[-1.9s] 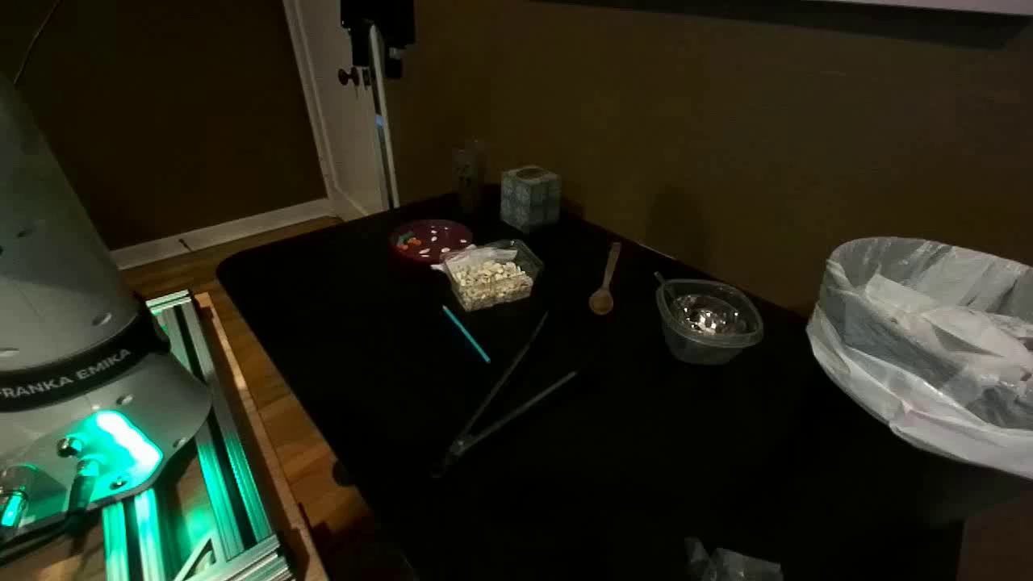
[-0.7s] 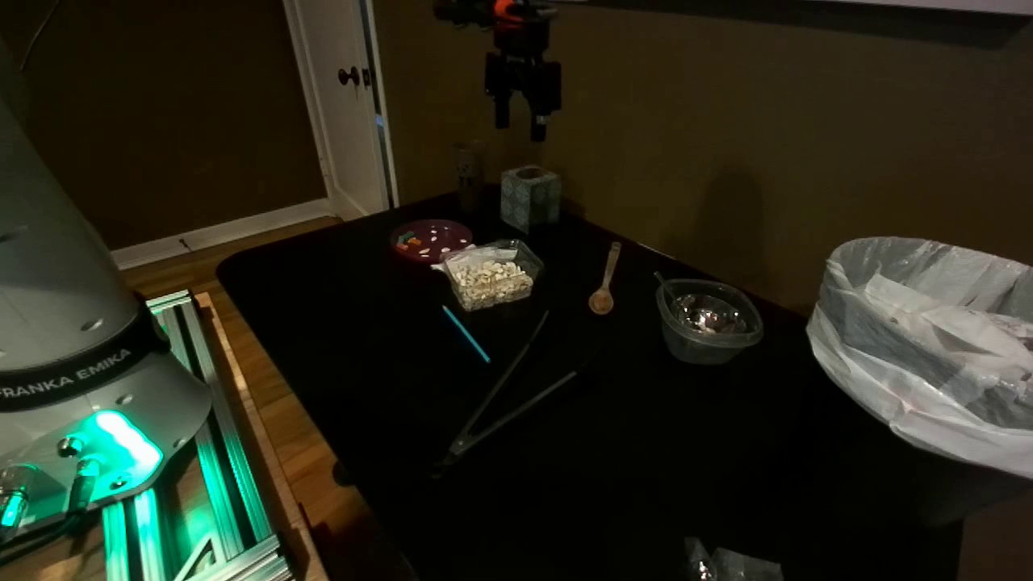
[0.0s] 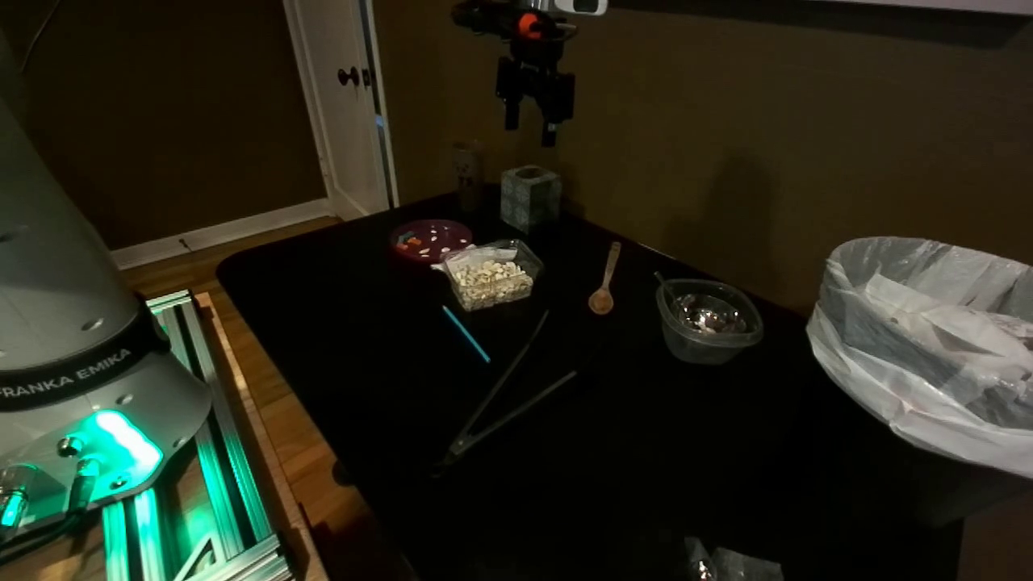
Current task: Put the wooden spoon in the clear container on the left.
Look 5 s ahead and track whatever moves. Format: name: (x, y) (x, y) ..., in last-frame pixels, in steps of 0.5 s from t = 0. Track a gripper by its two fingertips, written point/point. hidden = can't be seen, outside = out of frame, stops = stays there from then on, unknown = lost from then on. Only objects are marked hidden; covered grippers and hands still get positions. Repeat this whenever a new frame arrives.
gripper: (549, 146)/(514, 131) (564, 153)/(529, 140) (572, 220)/(538, 204) (590, 248)/(558, 230) (591, 246)/(558, 228) (612, 242)/(576, 226) (614, 268)/(576, 252) (629, 263)/(590, 252) (629, 285)/(589, 281) (621, 287)/(590, 282) (619, 287)/(611, 286)

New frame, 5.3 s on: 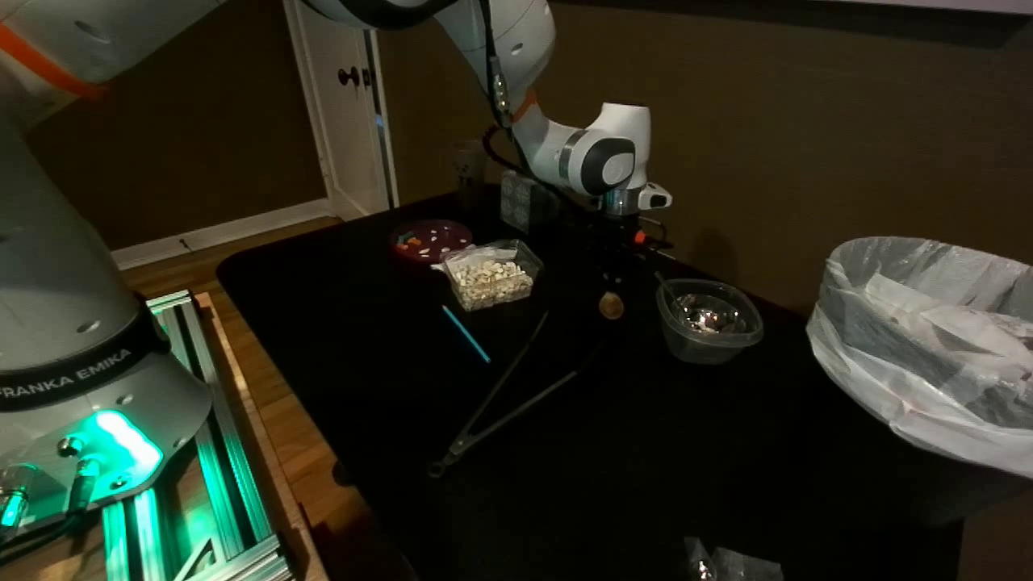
gripper: (615, 289)/(614, 289) (604, 289)/(588, 284) (603, 285)/(576, 277) (613, 281)/(572, 276) (616, 286)/(577, 277) (610, 297)/(591, 291) (602, 295)/(594, 292) (598, 272)/(598, 271) (625, 279)/(610, 272) (630, 287)/(604, 277) (629, 288)/(590, 276)

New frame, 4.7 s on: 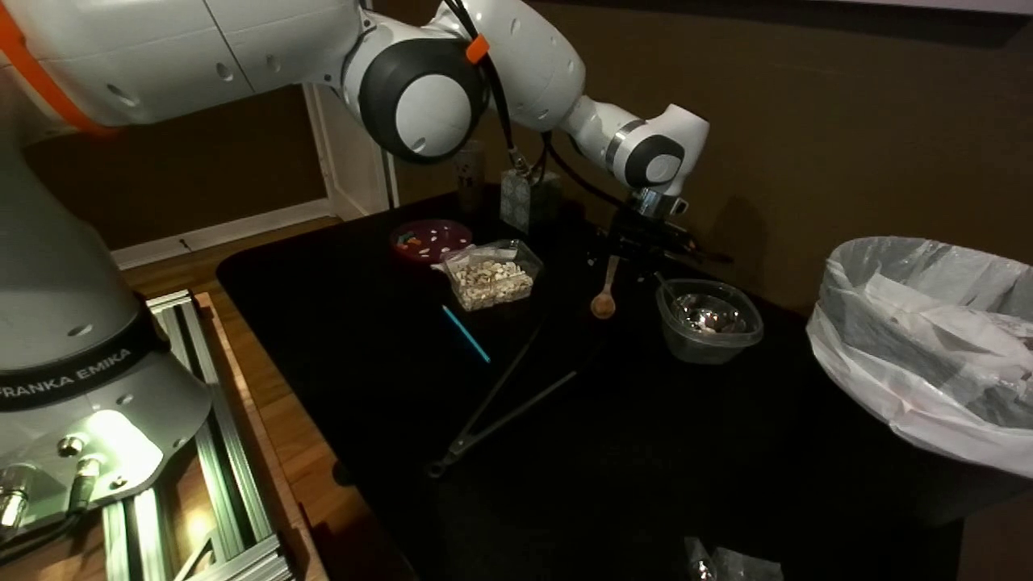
gripper: (629, 288)/(593, 277) (630, 291)/(592, 281) (625, 293)/(601, 287) (617, 290)/(609, 288) (629, 268)/(621, 266) (643, 258)/(624, 253) (632, 271)/(594, 261) (633, 275)/(594, 265) (629, 286)/(593, 276) (621, 287)/(604, 283) (620, 282)/(611, 280)

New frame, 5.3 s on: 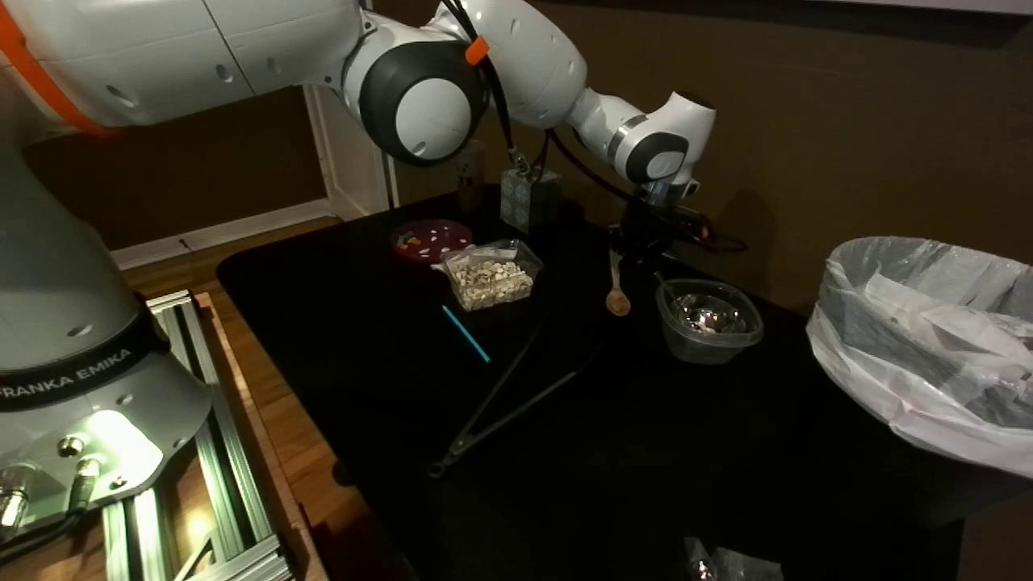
wooden spoon: (617, 282) (617, 282) (617, 282) (617, 282) (617, 282) (617, 282) (619, 282) (622, 282) (635, 249) (651, 206) (675, 199)
gripper: (631, 270)/(622, 269) (631, 270)/(621, 268) (635, 273)/(603, 268) (640, 279)/(600, 272) (641, 288)/(601, 281) (641, 286)/(602, 279) (634, 285)/(614, 282) (628, 284)/(621, 283) (637, 249)/(630, 247) (654, 217)/(647, 214) (680, 205)/(674, 202)

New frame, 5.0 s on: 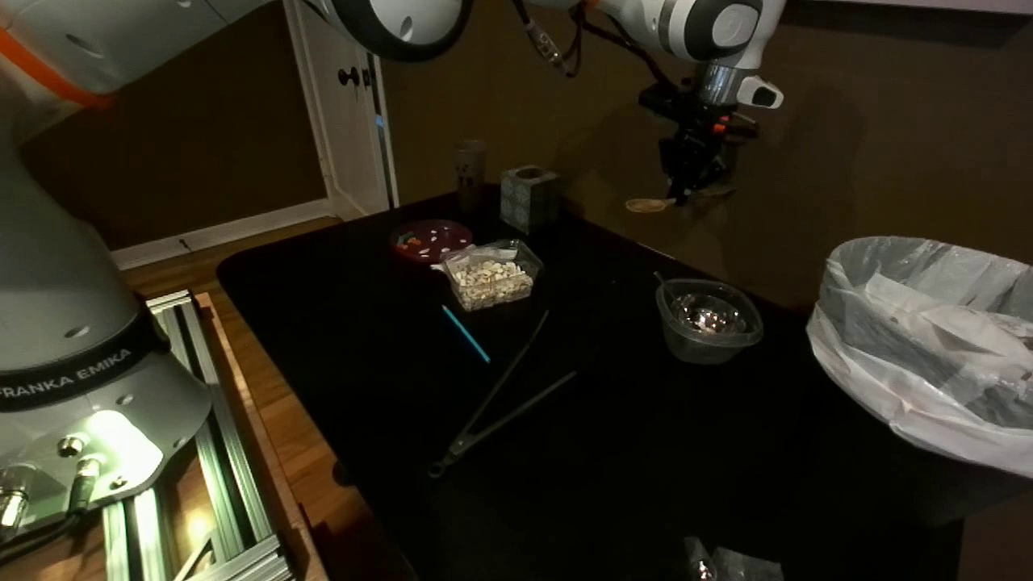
wooden spoon: (675, 199) (680, 210) (667, 223) (636, 228) (606, 232) (580, 233) (562, 225) (544, 217) (538, 232) (534, 238) (533, 249)
gripper: (680, 205)/(674, 202) (704, 217)/(697, 212) (670, 229)/(665, 223) (600, 230)/(596, 225) (578, 225)/(574, 219) (590, 254)/(588, 249) (576, 237)/(573, 232) (533, 223)/(532, 218) (526, 248)/(524, 243) (528, 243)/(526, 238) (533, 264)/(530, 260)

